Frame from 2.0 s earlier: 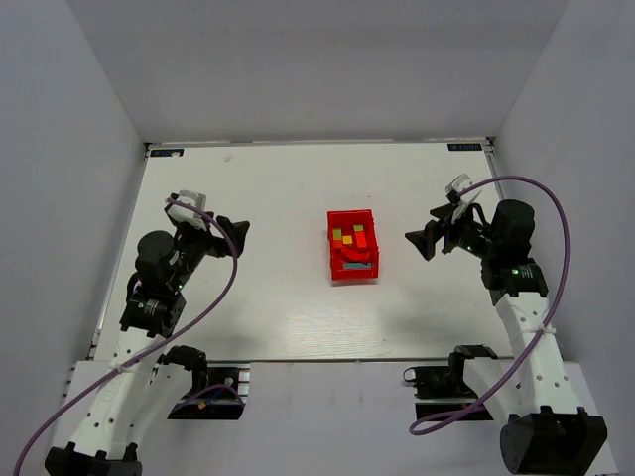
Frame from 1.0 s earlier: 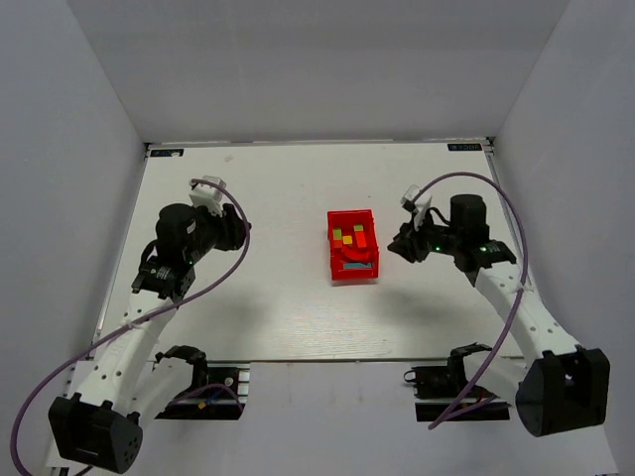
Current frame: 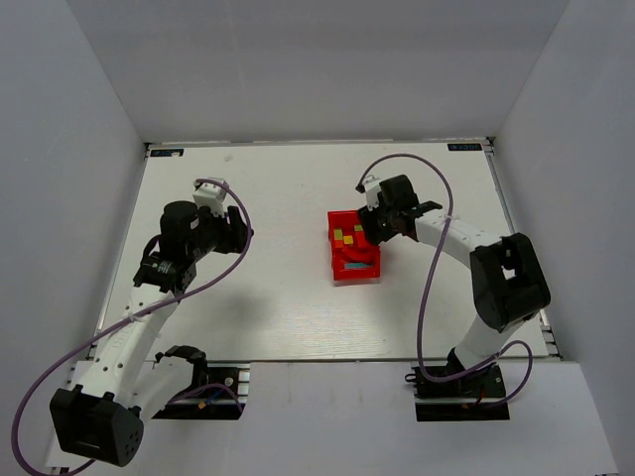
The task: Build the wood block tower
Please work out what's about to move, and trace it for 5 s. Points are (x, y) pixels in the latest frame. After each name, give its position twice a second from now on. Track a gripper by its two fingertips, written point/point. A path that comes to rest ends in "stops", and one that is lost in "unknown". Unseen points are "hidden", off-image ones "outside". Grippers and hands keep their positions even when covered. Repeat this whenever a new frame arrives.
red plastic bin: (354, 246) (365, 244) (386, 214) (387, 205) (382, 203) (417, 179) (414, 194) (426, 208) (430, 211) stops
red rectangular block: (361, 239) (367, 240) hidden hidden (303, 224) stops
green cube: (358, 228) (351, 234) hidden hidden (312, 247) stops
green rectangular block: (338, 237) (348, 246) hidden hidden (329, 232) stops
long teal block: (358, 266) (378, 263) hidden hidden (338, 243) stops
small red cube: (338, 244) (355, 256) hidden hidden (371, 237) stops
red arch block: (356, 255) (373, 256) hidden hidden (327, 272) stops
yellow cube: (348, 240) (357, 243) hidden hidden (351, 318) (347, 328) stops
robot's left gripper: (234, 227)/(252, 231) (242, 229)/(247, 230) (245, 230)/(249, 231) (245, 230)/(250, 231) (245, 230)/(251, 231) (244, 231)/(254, 233) (245, 232)/(260, 236) (247, 233)/(263, 237) (264, 239)/(278, 245) (307, 251)/(307, 251) (307, 223)/(320, 227)
robot's right gripper: (367, 239)/(379, 231) (374, 231)/(376, 230) (390, 195)/(392, 193) (373, 200)/(373, 198) (369, 195)/(368, 193) (408, 174)/(409, 172) (435, 175)/(438, 174) (445, 201)/(450, 201) (440, 200)/(467, 199) (406, 213)/(410, 206) (382, 231)/(383, 230)

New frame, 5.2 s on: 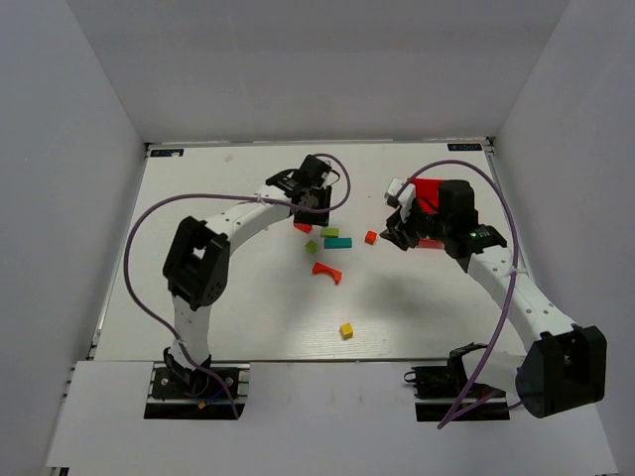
red rectangular block: (303, 224) (303, 224) (303, 224) (303, 224) (301, 225) (295, 223) (295, 222) (299, 225) (305, 232) (313, 239) (322, 240)
robot's left gripper: (311, 223)/(325, 224) (305, 225)/(325, 219) (304, 224)/(322, 215) (299, 227)/(316, 218) (295, 226)/(302, 222) (289, 220)/(298, 219) (297, 225)/(304, 229) (300, 220)/(304, 227) (307, 226)/(310, 233) (313, 237)/(315, 244) (324, 233)/(326, 240)

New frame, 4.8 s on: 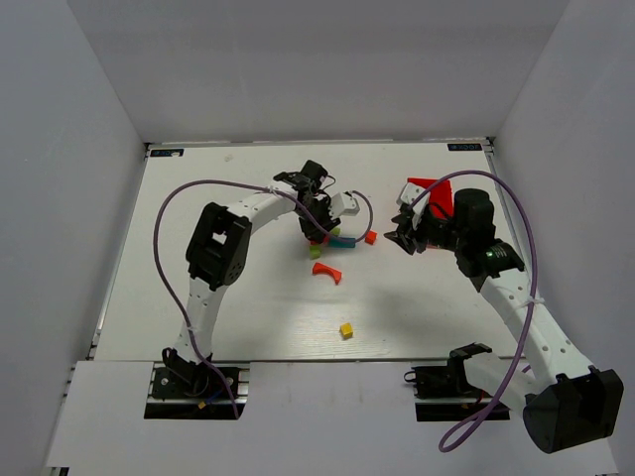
robot's left gripper: (319, 235)/(321, 242) (331, 237)/(332, 244) (330, 240)/(331, 246) (329, 239)/(330, 246) (327, 238)/(328, 247) (325, 230)/(327, 254) (319, 234)/(322, 258) (309, 234)/(314, 259) (303, 235)/(307, 253) (304, 242)/(305, 249) (304, 239)/(306, 247)

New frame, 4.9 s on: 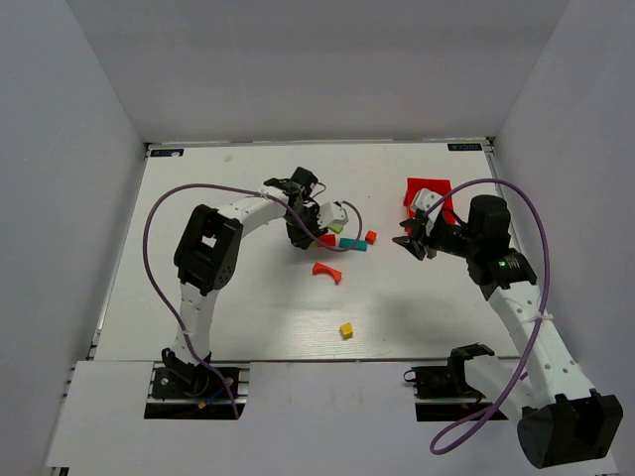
robot's left gripper: (304, 240)/(306, 247) (306, 238)/(307, 245) (306, 240)/(307, 247) (307, 240)/(307, 248) (309, 241)/(310, 249) (309, 235)/(310, 252) (305, 232)/(307, 257) (298, 219)/(299, 220) (293, 224)/(299, 227) (291, 235)/(297, 236) (294, 239)/(301, 241)

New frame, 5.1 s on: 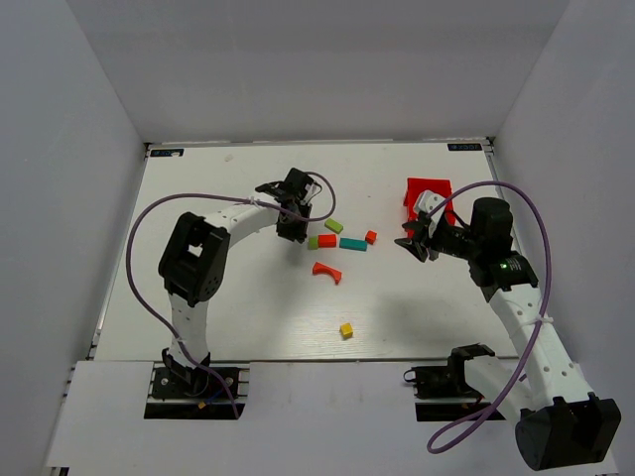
robot's left gripper: (294, 239)/(301, 241) (296, 240)/(303, 241) (299, 236)/(305, 238) (300, 238)/(306, 239) (301, 237)/(307, 238) (300, 239)/(306, 240) (277, 238)/(302, 243) (261, 237)/(272, 242) (256, 244)/(277, 257) stops
robot's right gripper: (395, 239)/(402, 225) (395, 239)/(402, 225) (395, 239)/(403, 225) (395, 239)/(403, 225) (395, 239)/(403, 225) (396, 238)/(403, 225) (393, 243)/(404, 222) (381, 218)/(383, 211) (347, 232)/(348, 214) (346, 240)/(347, 219) (347, 244)/(348, 224)

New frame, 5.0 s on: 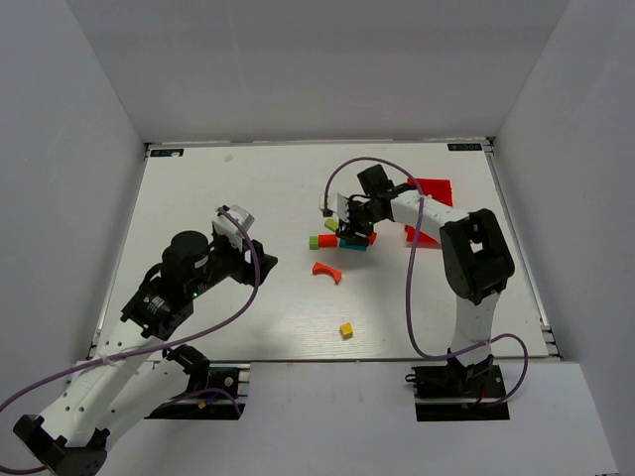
robot's right gripper: (347, 244)/(348, 224) (349, 250)/(349, 231) (349, 246)/(348, 236) (347, 244)/(346, 236) stops

